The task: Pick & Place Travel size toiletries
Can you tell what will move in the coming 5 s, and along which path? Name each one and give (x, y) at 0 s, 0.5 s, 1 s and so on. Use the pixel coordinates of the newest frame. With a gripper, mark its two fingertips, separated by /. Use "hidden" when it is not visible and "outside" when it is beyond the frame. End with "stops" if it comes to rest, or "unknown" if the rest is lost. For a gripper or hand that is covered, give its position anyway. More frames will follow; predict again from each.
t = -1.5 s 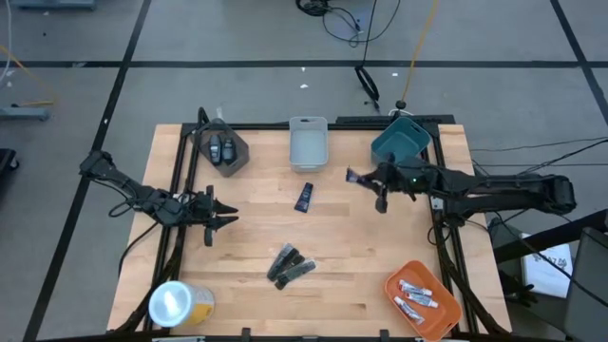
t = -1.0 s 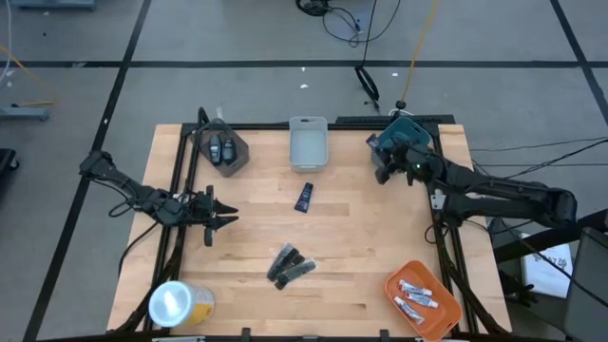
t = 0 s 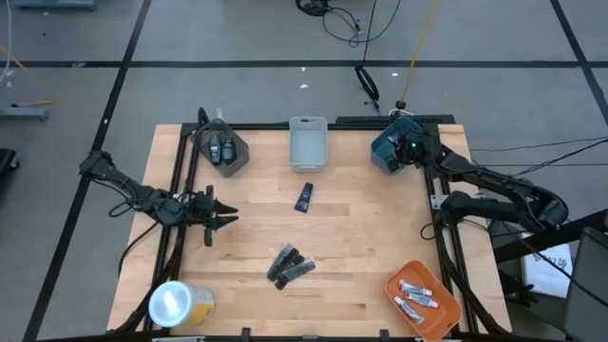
dark blue tube: (393, 143) (395, 146) (396, 149) (398, 152) (398, 152) (398, 152) (398, 152) (397, 153) (394, 154) stops
robot's left gripper: (239, 212)/(240, 218) (239, 212)/(240, 218) (239, 203)/(240, 208) (254, 199)/(256, 204) (286, 195)/(289, 200) (303, 193)/(308, 199) (295, 187)/(308, 198) (299, 192)/(312, 201) (300, 197)/(306, 203) (304, 195)/(305, 196) (301, 192)/(301, 193)
robot's right gripper: (395, 147)/(398, 146) (393, 148)/(400, 144) (371, 157)/(375, 150) (363, 193)/(363, 183) (366, 203)/(365, 193) stops

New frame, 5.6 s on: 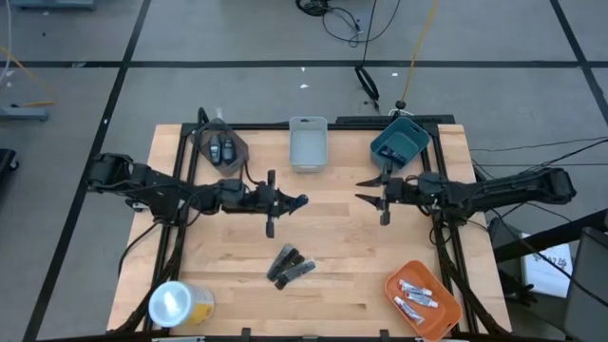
dark blue tube: (298, 202) (298, 197) (323, 196) (325, 195) (327, 195) (330, 195) (330, 194) (330, 194) (333, 196) (347, 191) (361, 187)
robot's left gripper: (303, 203)/(303, 204) (304, 197)/(304, 197) (328, 197)/(328, 198) (336, 194)/(336, 195) (336, 194)/(335, 195) (335, 194)/(335, 196) (335, 193)/(335, 198) (332, 183)/(331, 204) (304, 165)/(308, 190) (295, 167)/(299, 192) (285, 172)/(287, 197)
robot's right gripper: (355, 194)/(356, 185) (341, 194)/(343, 180) (333, 195)/(334, 180) (334, 202)/(333, 186) (333, 198)/(334, 183) (329, 196)/(329, 185) (329, 194)/(329, 186) (329, 194)/(329, 187) (330, 196)/(331, 189) (344, 191)/(344, 184) (359, 187)/(361, 180)

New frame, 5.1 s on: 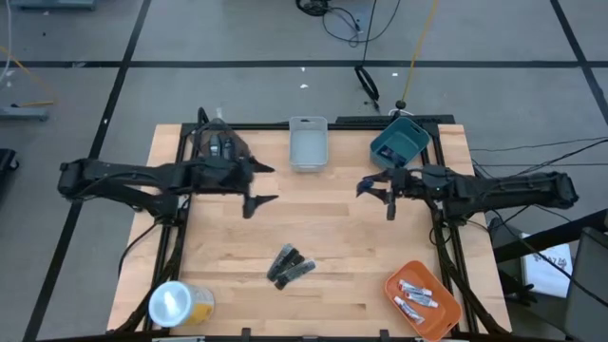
dark blue tube: (364, 186) (374, 174) (383, 162) (393, 150) (397, 149) (398, 148) (401, 147) stops
robot's left gripper: (276, 170)/(279, 195) (251, 177)/(252, 201) (249, 177)/(251, 201) (250, 177)/(251, 202) (250, 177)/(251, 202) (250, 178)/(251, 202) (250, 179)/(251, 202) (249, 178)/(252, 200) (249, 178)/(252, 199) (255, 191)/(259, 209) (276, 208)/(275, 230)
robot's right gripper: (362, 187)/(363, 179) (371, 182)/(374, 176) (382, 164)/(387, 160) (393, 146)/(398, 143) (395, 139)/(400, 137) (396, 139)/(401, 137) (394, 139)/(404, 135) (380, 141)/(386, 134) (369, 187)/(367, 174) (379, 230)/(372, 216) (386, 217)/(381, 203)

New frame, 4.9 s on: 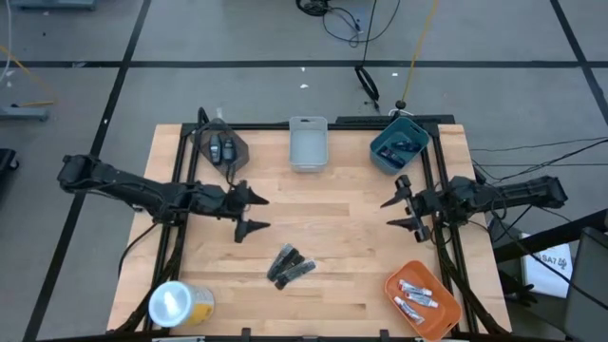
black wrapped comb: (282, 262) hidden hidden hidden hidden hidden hidden hidden hidden (278, 252) (277, 250)
robot's left gripper: (271, 204)/(271, 225) (291, 232)/(290, 255) (298, 257)/(300, 279) (297, 259)/(301, 280) (291, 253)/(296, 273) (295, 259)/(297, 265) (299, 258)/(300, 263) (304, 265)/(304, 265) (295, 258)/(301, 273) (289, 249)/(297, 266) (291, 259)/(294, 265)

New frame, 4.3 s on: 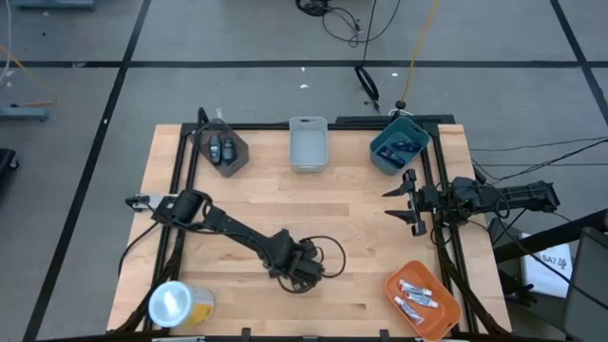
black wrapped comb: hidden hidden hidden (294, 298) (299, 313) (302, 321) stops
robot's left gripper: (292, 249)/(300, 268) (290, 255)/(295, 266) (292, 259)/(294, 264) (294, 260)/(294, 260) (293, 257)/(293, 257) (296, 245)/(296, 245) (300, 217)/(300, 217) (309, 178)/(309, 178) (311, 139)/(311, 139) (311, 134)/(311, 134) (309, 143)/(309, 143)

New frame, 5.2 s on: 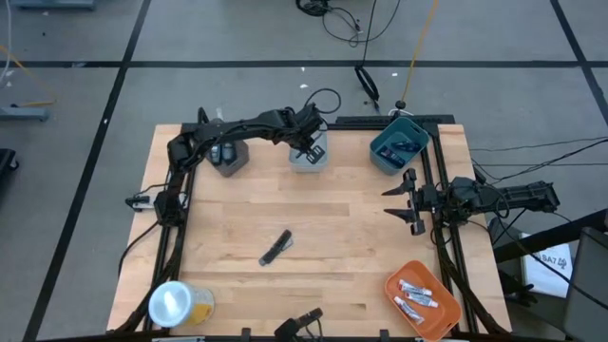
robot's left gripper: (309, 143)/(309, 143) (306, 141)/(309, 143) (312, 156)/(316, 164) (309, 260)/(307, 267) (299, 313)/(296, 318) (303, 328)/(303, 328) (304, 326)/(304, 326) (304, 322)/(304, 322) (294, 293)/(294, 293) (290, 253)/(290, 253) (296, 234)/(296, 234)

